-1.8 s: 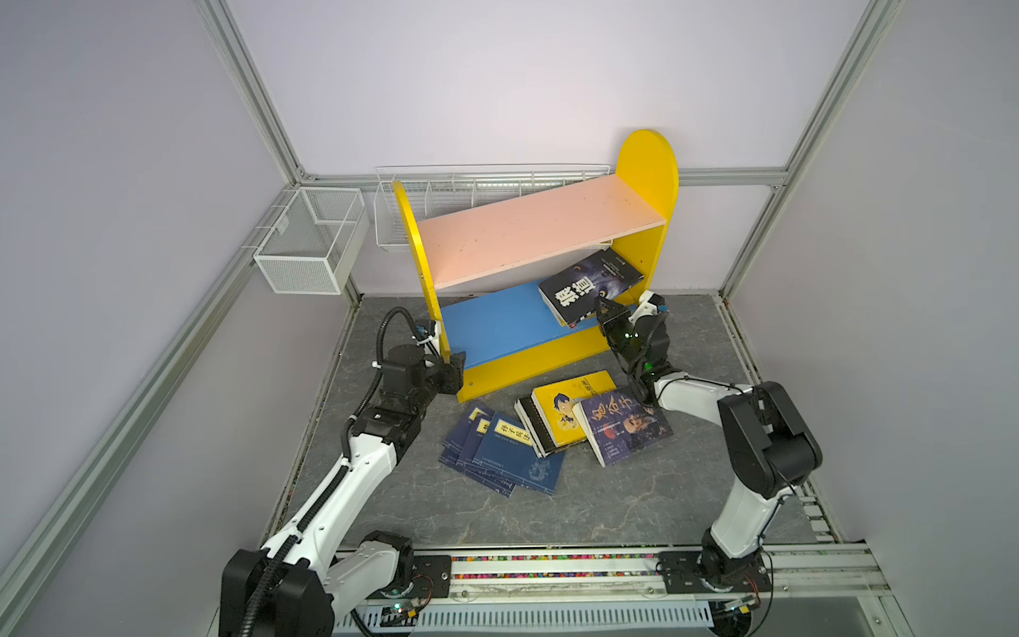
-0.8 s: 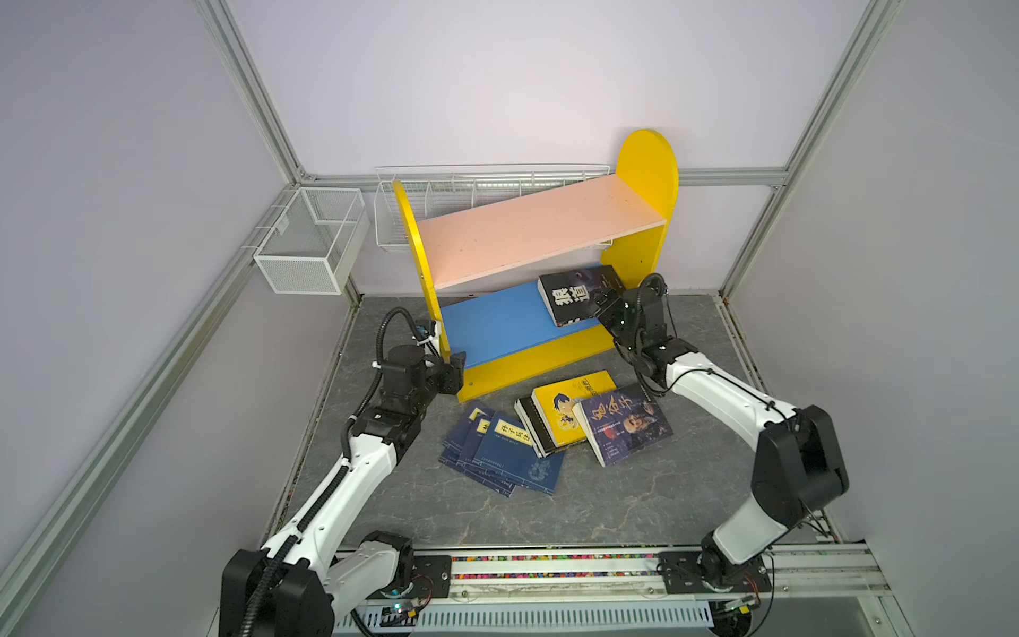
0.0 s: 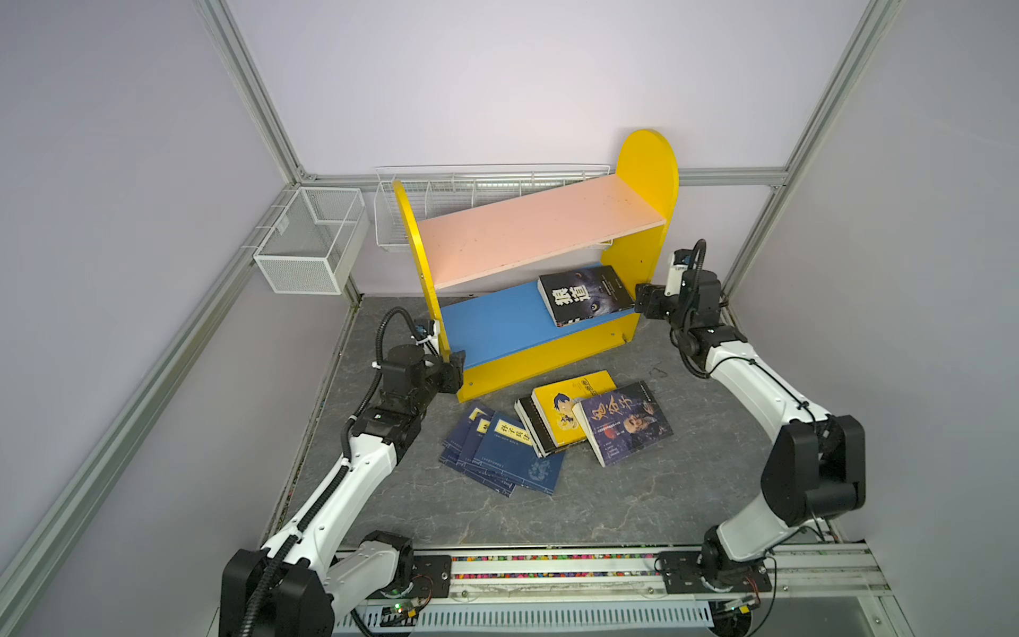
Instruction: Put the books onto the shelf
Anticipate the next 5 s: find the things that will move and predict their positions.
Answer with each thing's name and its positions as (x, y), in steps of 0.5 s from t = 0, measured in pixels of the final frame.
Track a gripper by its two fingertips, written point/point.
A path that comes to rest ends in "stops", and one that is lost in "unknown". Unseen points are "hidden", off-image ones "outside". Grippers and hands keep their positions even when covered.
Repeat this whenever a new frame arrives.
yellow bookshelf with pink and blue boards: (540, 279) (540, 279) (538, 279) (548, 283) (556, 288) stops
black book with white characters: (584, 295) (584, 295) (584, 295) (595, 312) (603, 324) stops
purple illustrated book: (623, 424) (623, 424) (623, 424) (623, 424) (630, 431) (635, 440) stops
robot's left gripper: (437, 352)/(463, 354) (437, 354)/(463, 355) (438, 355)/(463, 356) (437, 352)/(462, 351) (439, 350)/(466, 351) (462, 366)/(490, 371) (530, 359)/(555, 365) (553, 328)/(572, 329) (563, 337)/(572, 336) stops
robot's right gripper: (637, 286)/(670, 288) (636, 270)/(662, 271) (639, 266)/(647, 266) (652, 291)/(659, 292) (668, 323)/(675, 324) (673, 335)/(704, 346) (675, 368)/(704, 382) (675, 373)/(704, 386) (675, 373)/(704, 386) (672, 375)/(701, 386) (632, 384)/(644, 385)

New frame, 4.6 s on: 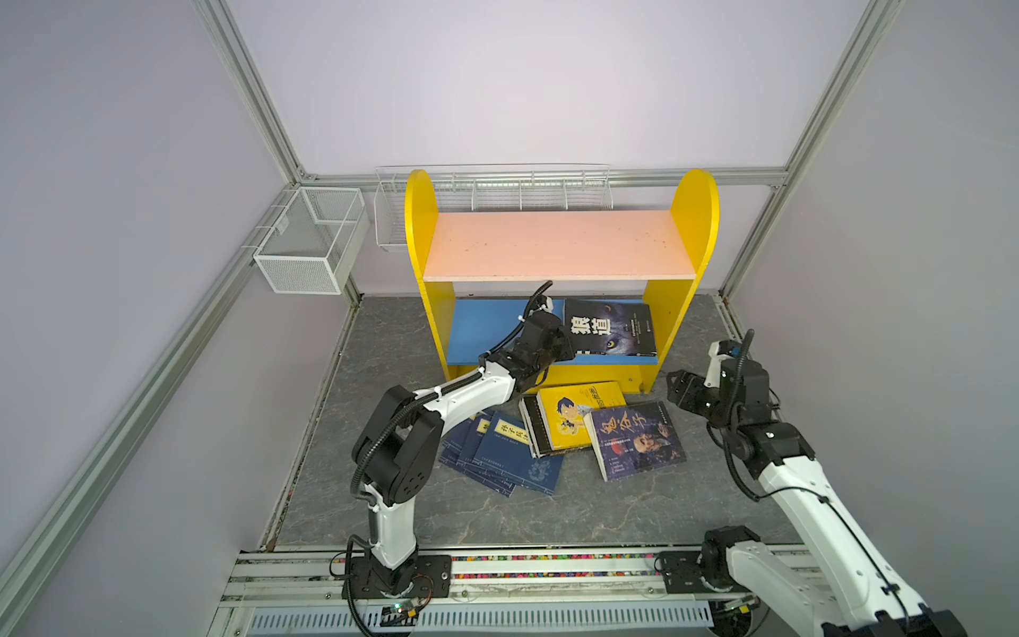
robot's left gripper: (567, 336)/(570, 336) (567, 339)/(574, 338) (530, 352)/(553, 345) (509, 374)/(532, 363) (508, 375)/(531, 364) (515, 380)/(540, 373) (584, 393)/(612, 404) (590, 406)/(611, 417) stops
robot's right gripper: (669, 376)/(696, 386) (625, 383)/(636, 384) (612, 358)/(620, 359) (607, 358)/(614, 359) (611, 352)/(618, 353) (623, 361)/(635, 362) (649, 446)/(680, 471) (644, 442)/(657, 477) (654, 438)/(659, 462) (649, 435)/(653, 450) (650, 427)/(651, 431)

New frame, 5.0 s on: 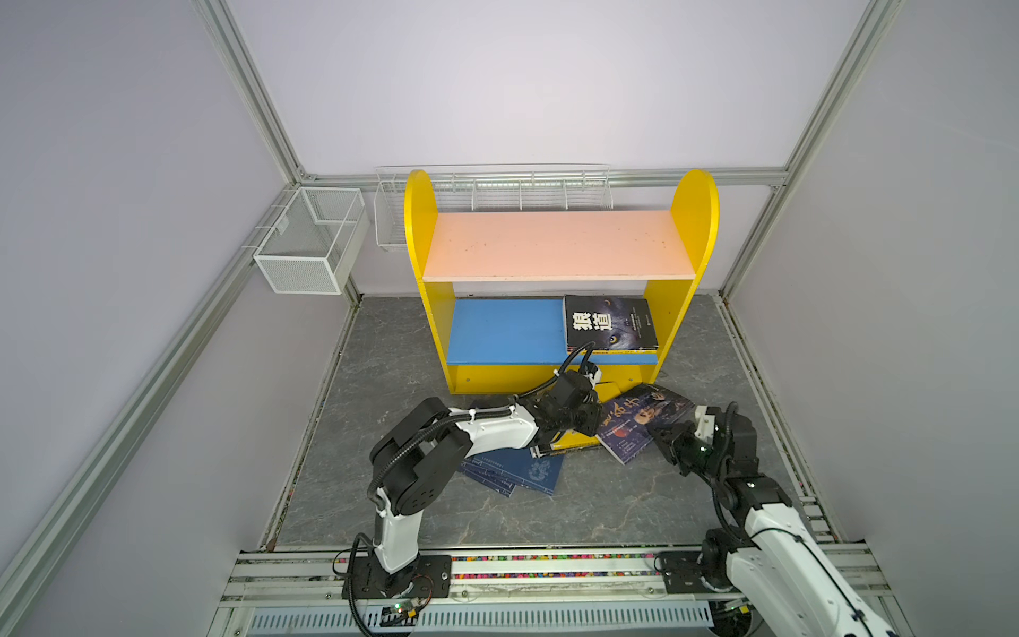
purple illustrated book: (643, 422) (632, 393) (620, 357) (605, 317) (595, 313) (590, 314) (586, 319) (578, 322) (584, 323) (600, 314) (608, 312)
robot's left gripper: (591, 410)/(607, 416) (549, 382)/(574, 383) (522, 382)/(548, 374) (525, 390)/(548, 379) (567, 368)/(580, 362) (574, 354)/(578, 351) (572, 361)/(573, 360) (559, 358)/(562, 357) (561, 348)/(564, 348) (571, 337)/(573, 337) (579, 333)/(582, 333)
robot's right gripper: (650, 427)/(651, 431) (657, 411)/(659, 414) (624, 365)/(626, 367) (617, 329)/(619, 330) (602, 329)/(604, 330) (600, 322)/(602, 324) (604, 338)/(606, 340) (625, 360)/(639, 370) (640, 370)/(658, 380) (643, 376)/(662, 387) (645, 378)/(665, 389)

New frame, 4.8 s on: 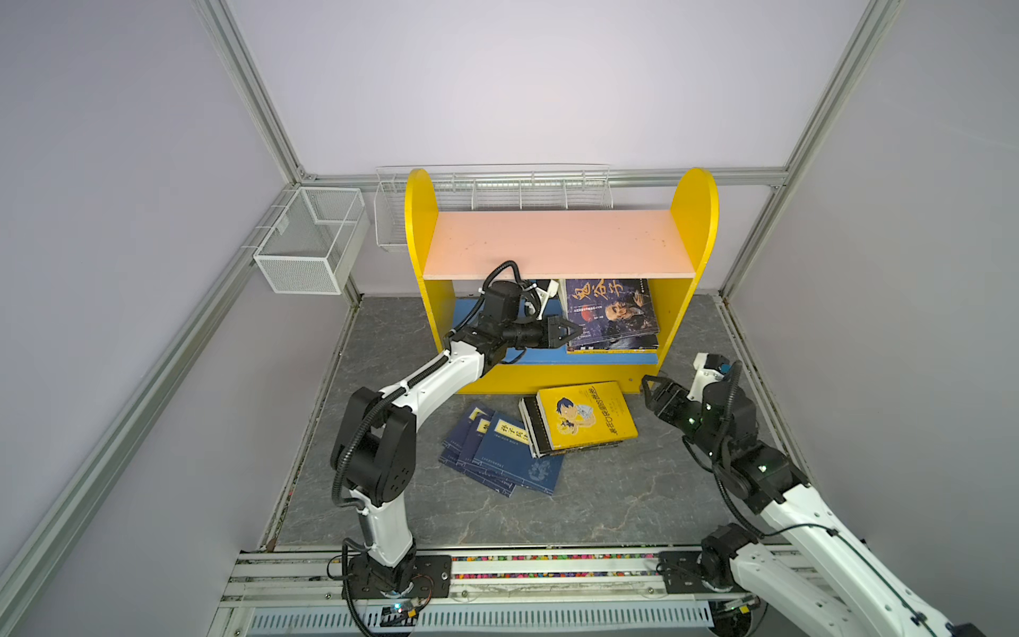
robot's left gripper: (578, 331)/(580, 331) (570, 333)/(586, 331) (545, 331)/(575, 324) (538, 329)/(558, 322) (542, 320)/(544, 320) (556, 322)/(558, 322) (560, 322)/(561, 321) (552, 325)/(553, 325) (562, 318)/(578, 313) stops

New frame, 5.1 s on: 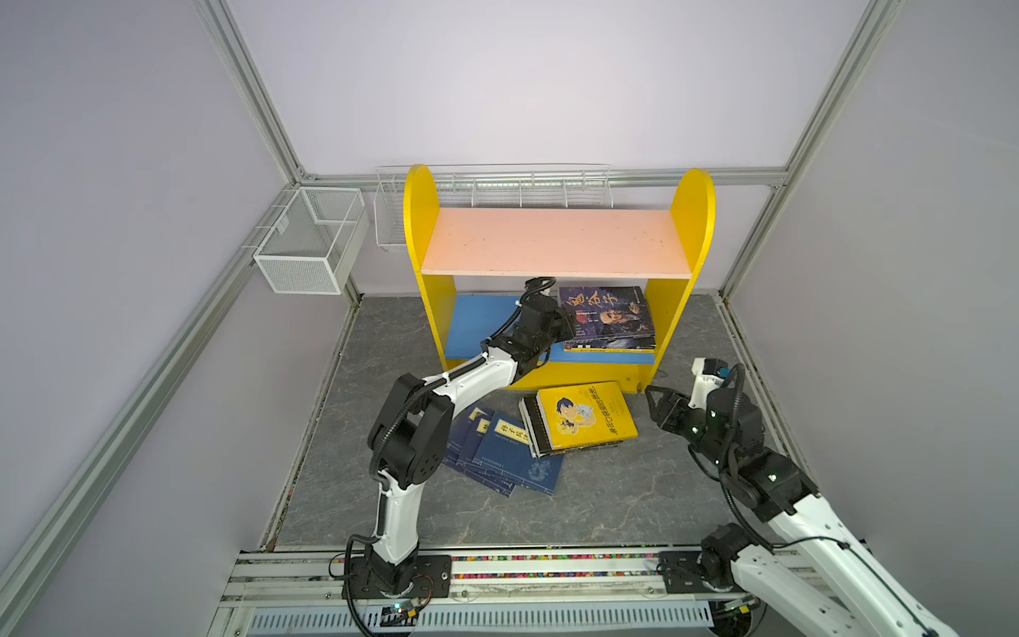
robot's left gripper: (562, 318)/(576, 314) (564, 311)/(566, 311) (565, 310)/(567, 310) (528, 324)/(554, 316) (504, 377)/(528, 366) (506, 377)/(530, 365) (509, 379)/(533, 367) (512, 384)/(536, 373) (516, 385)/(539, 374) (527, 392)/(553, 384) (537, 399)/(561, 394)
robot's right gripper: (647, 388)/(664, 394) (647, 388)/(664, 394) (645, 389)/(662, 395) (622, 379)/(644, 382) (595, 346)/(621, 343) (605, 326)/(630, 325) (603, 329)/(627, 329) (608, 336)/(631, 338) (613, 356)/(636, 357) (618, 419)/(641, 426) (613, 422)/(632, 435)

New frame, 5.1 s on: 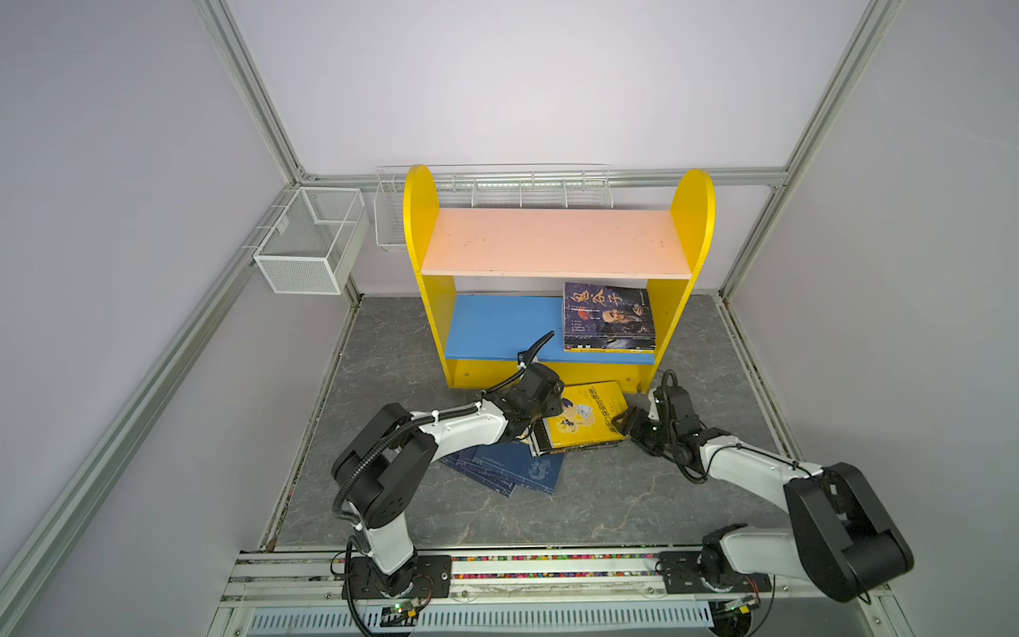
yellow book with cartoon boy: (586, 416) (584, 409) (583, 406) (584, 399) (583, 386) (583, 362) (583, 347) (587, 334) (592, 321) (595, 315) (603, 307)
robot's left gripper: (538, 399)/(560, 395) (538, 400)/(558, 397) (546, 400)/(565, 398) (523, 398)/(549, 388) (522, 392)/(542, 383) (533, 403)/(553, 396) (553, 397)/(563, 392) (556, 380)/(558, 379) (558, 336)/(560, 337) (556, 330)/(559, 329) (564, 323)/(567, 323)
robot's right gripper: (613, 421)/(630, 434) (619, 409)/(628, 415) (614, 400)/(619, 404) (625, 406)/(628, 407) (625, 388)/(628, 388) (623, 356)/(626, 357) (622, 344)/(625, 346) (631, 337)/(633, 339) (639, 348)/(651, 355) (652, 363)/(667, 370) (652, 367)/(667, 374)

